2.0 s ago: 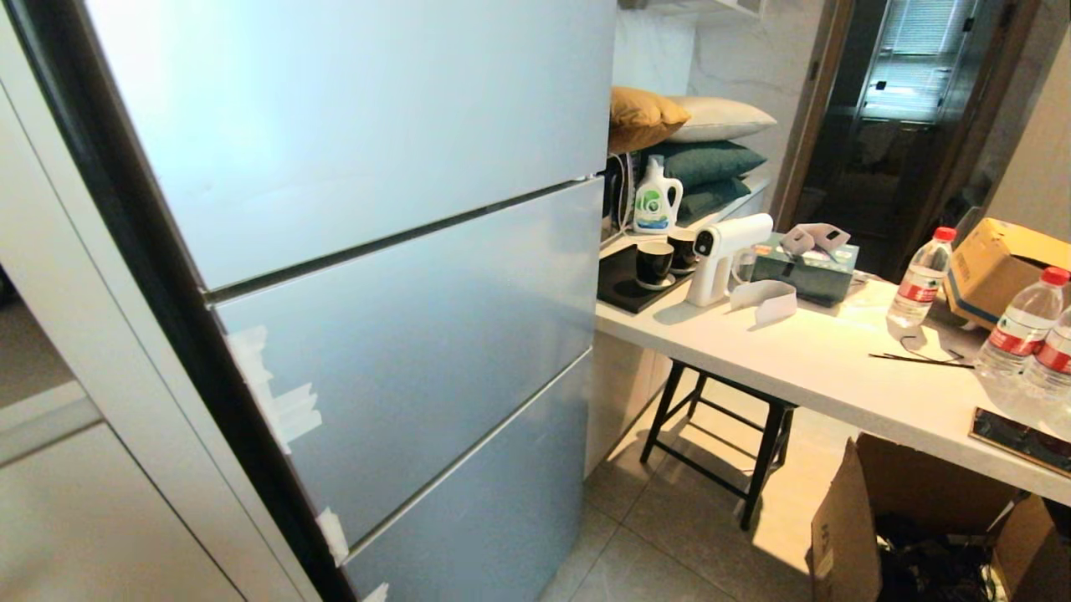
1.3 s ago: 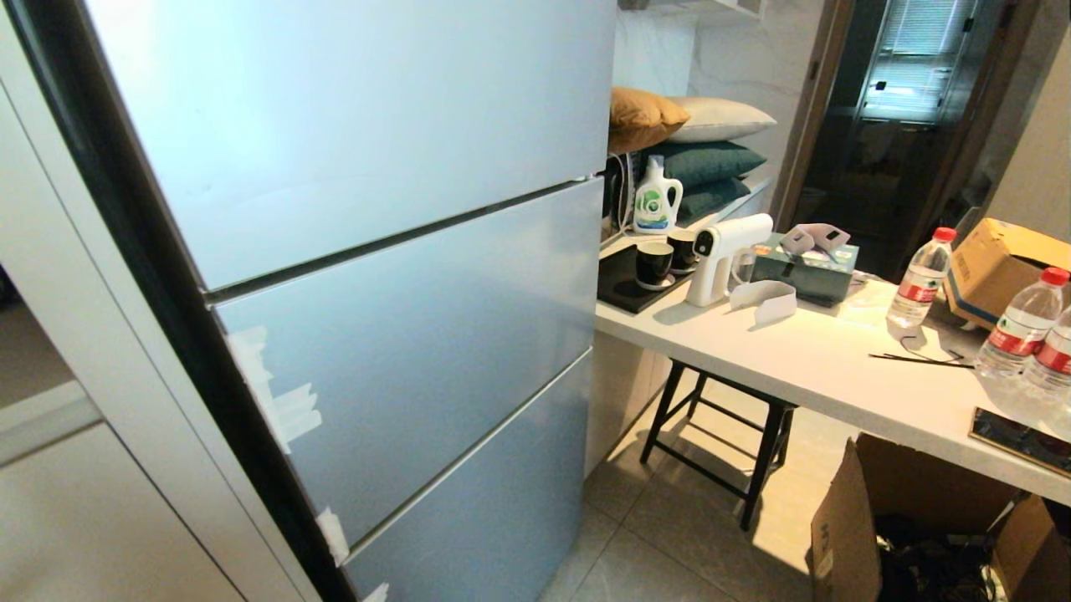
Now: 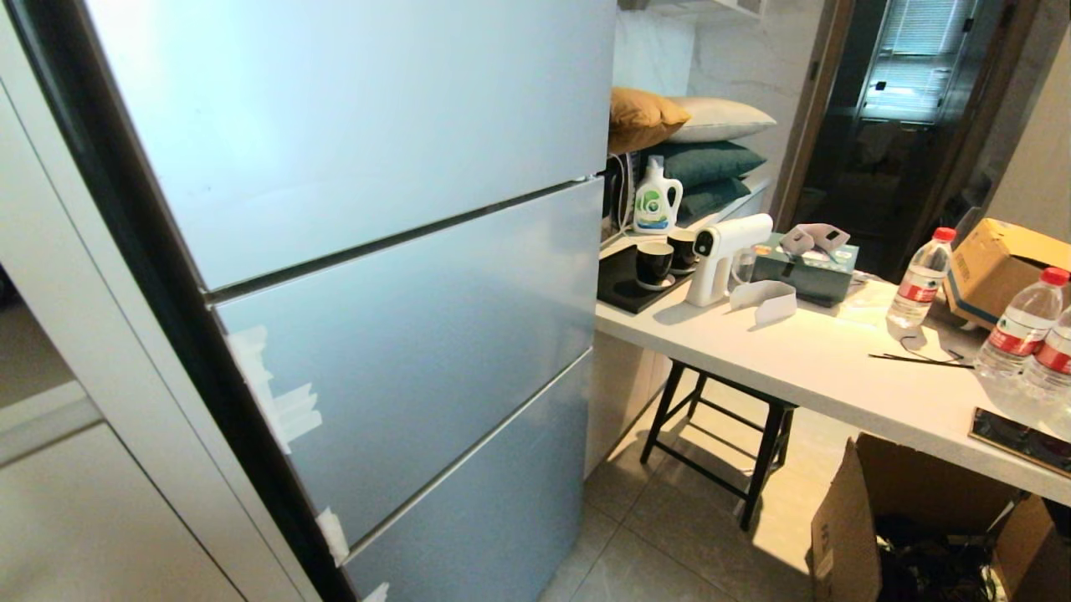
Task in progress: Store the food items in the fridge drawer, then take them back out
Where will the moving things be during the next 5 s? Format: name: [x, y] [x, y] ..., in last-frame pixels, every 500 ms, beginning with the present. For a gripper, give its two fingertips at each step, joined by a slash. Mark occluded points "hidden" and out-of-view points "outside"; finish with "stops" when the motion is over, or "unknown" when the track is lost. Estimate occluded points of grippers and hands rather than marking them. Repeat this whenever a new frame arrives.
silver middle fridge door: [430, 336] [503, 330] [675, 330] [845, 361] [983, 421] [997, 441] [997, 441] [981, 429] [871, 369] [706, 334] [588, 338]

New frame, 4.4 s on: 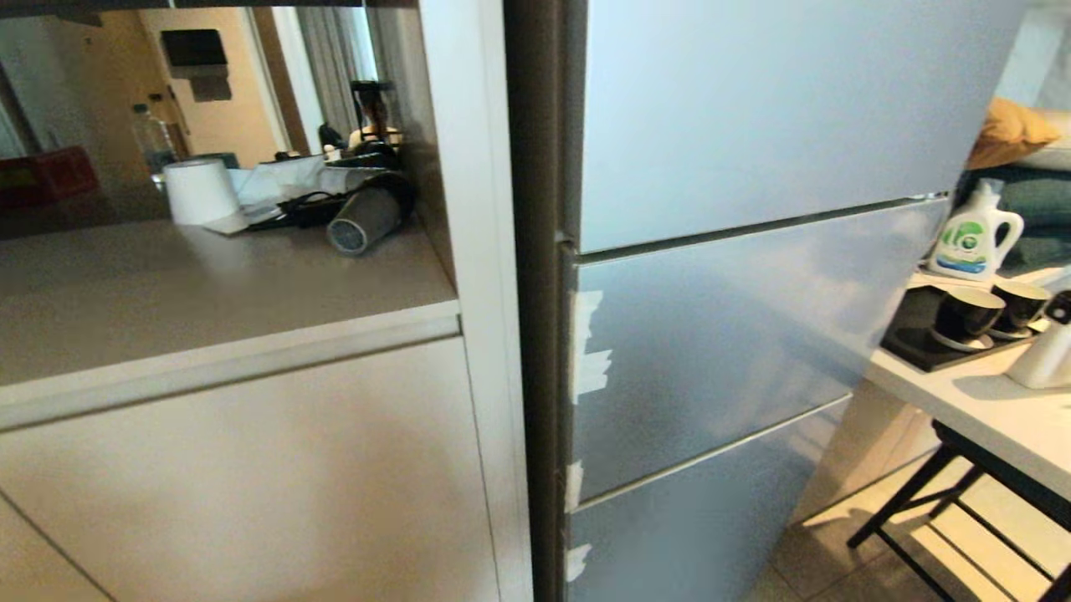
silver middle fridge door: [730, 333] [612, 337] [494, 341] [400, 344] stops
robot's left gripper: outside outside outside outside outside [141, 444]/[145, 444] [145, 379]/[149, 379] [155, 363]/[160, 363] [168, 359]/[172, 359] [185, 360]/[189, 359] [212, 361]/[216, 361]

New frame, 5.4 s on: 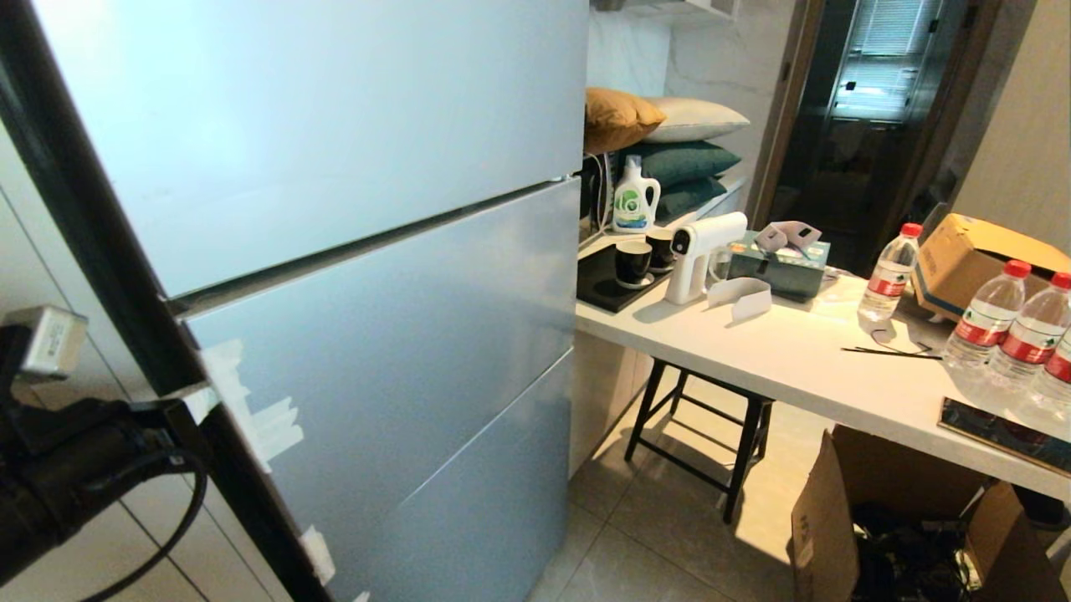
silver middle fridge door: [408, 348] [420, 356] [445, 373] [490, 385] [590, 387] [712, 364] [742, 330] [746, 313] stops
robot's left gripper: [237, 370]/[241, 369] [259, 382]/[262, 382] [295, 443]/[297, 445] [287, 436]/[290, 437] [296, 405]/[299, 406] [214, 403]/[217, 403] outside outside outside outside outside

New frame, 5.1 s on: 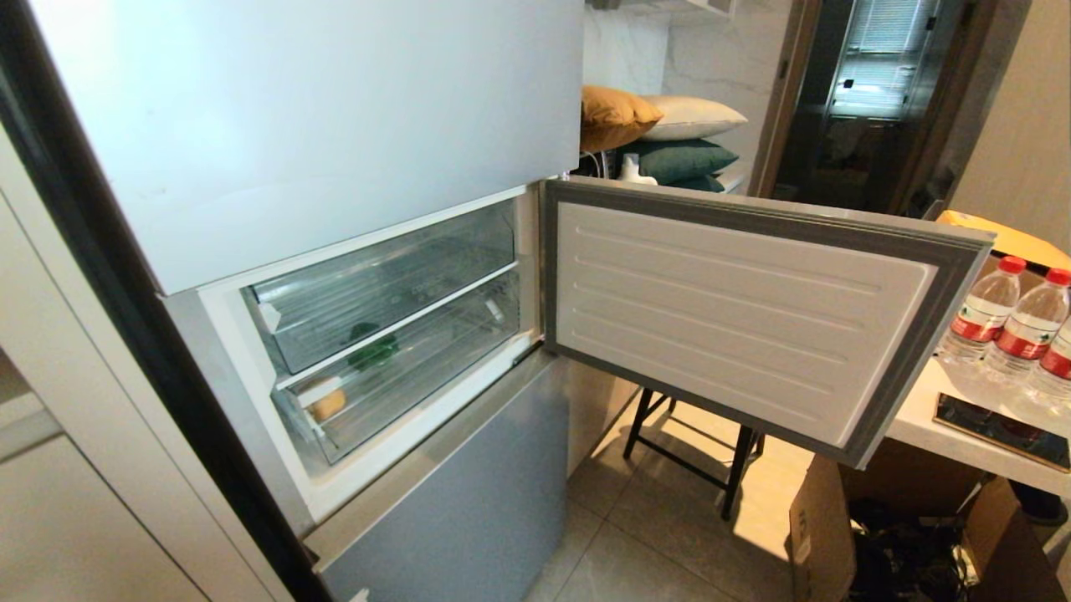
silver middle fridge door: [746, 313] [823, 326] [929, 342] [1004, 361] [1026, 359] [1028, 334] [1032, 307] [1036, 280] [1038, 268] stops
clear plastic drawer with food: [405, 361] [478, 349] [601, 344] [723, 353] [775, 351] [783, 335] [791, 314] [798, 293] [802, 283] stops
robot's right gripper: outside outside outside outside outside outside outside outside outside outside [938, 410]/[997, 412]

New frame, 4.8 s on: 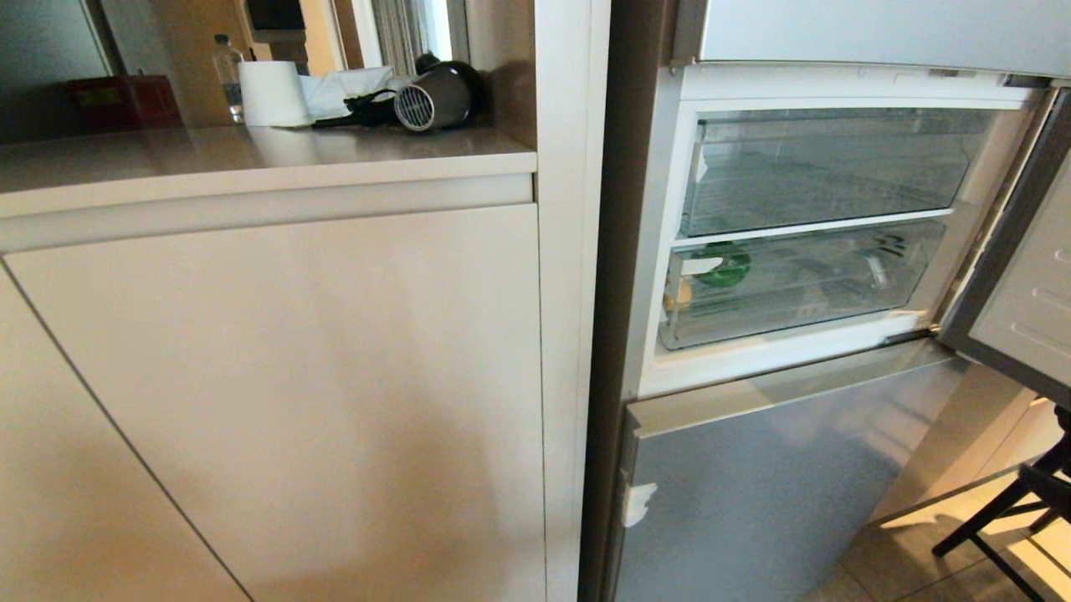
robot's right gripper: [1025, 460]/[1069, 460] [871, 367]/[942, 371] [855, 317]/[938, 324] [830, 303]/[911, 309] [816, 280]/[894, 286] [812, 261]/[890, 264] [819, 256]/[899, 258] [833, 254]/[915, 257] [848, 254]/[935, 258] [809, 276]/[880, 268] [800, 275]/[879, 258]

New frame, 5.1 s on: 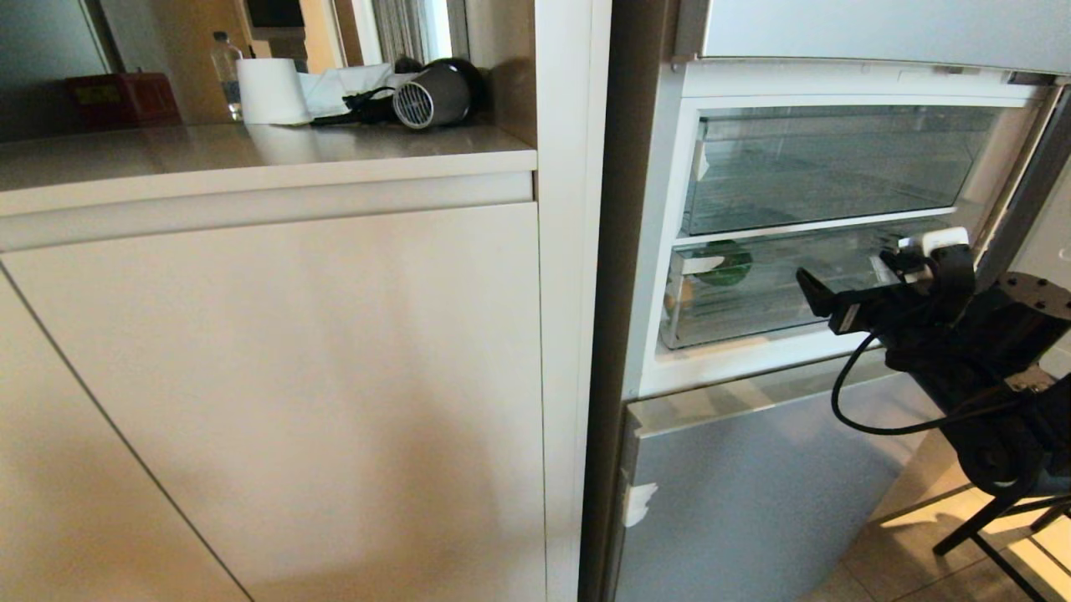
robot's right gripper: [803, 269]/[885, 252] [805, 270]/[887, 255] [809, 258]/[892, 245] [805, 256]/[887, 243] [803, 255]/[885, 242] [808, 254]/[890, 242] [805, 258]/[887, 243] [804, 252]/[886, 237] [809, 252]/[893, 237] [819, 262]/[906, 247] [829, 276]/[921, 260]

